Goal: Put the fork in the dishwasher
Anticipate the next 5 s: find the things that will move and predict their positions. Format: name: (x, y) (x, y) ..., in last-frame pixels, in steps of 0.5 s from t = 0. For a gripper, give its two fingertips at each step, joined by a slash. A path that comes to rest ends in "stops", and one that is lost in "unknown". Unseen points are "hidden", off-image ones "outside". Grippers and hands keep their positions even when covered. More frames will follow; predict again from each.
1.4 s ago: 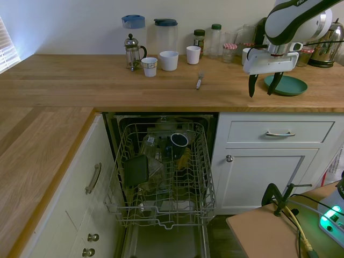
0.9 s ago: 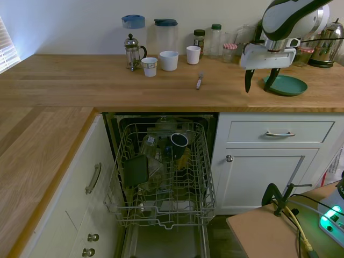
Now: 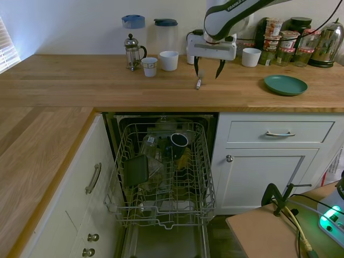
fork with white handle: (199, 81) (199, 81) (199, 81) (199, 81) (199, 81) (199, 80) (200, 78) (198, 62) (190, 72) (198, 108) (194, 131)
robot gripper: (197, 76)/(216, 78) (194, 76)/(211, 78) (192, 79)/(208, 81) (191, 80)/(208, 82) (194, 80)/(204, 81) (197, 80)/(200, 80) (199, 78)/(201, 78) (196, 64)/(199, 65) (188, 76)/(191, 76) (197, 108)/(200, 109) (193, 128)/(196, 129)

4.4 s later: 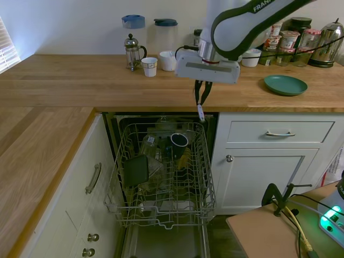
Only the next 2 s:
fork with white handle: (199, 104) (195, 126) (189, 156) (184, 180) (183, 188)
robot gripper: (197, 105)/(201, 105) (194, 123)/(197, 123) (187, 152)/(191, 152) (182, 176)/(185, 176) (178, 178)/(188, 179)

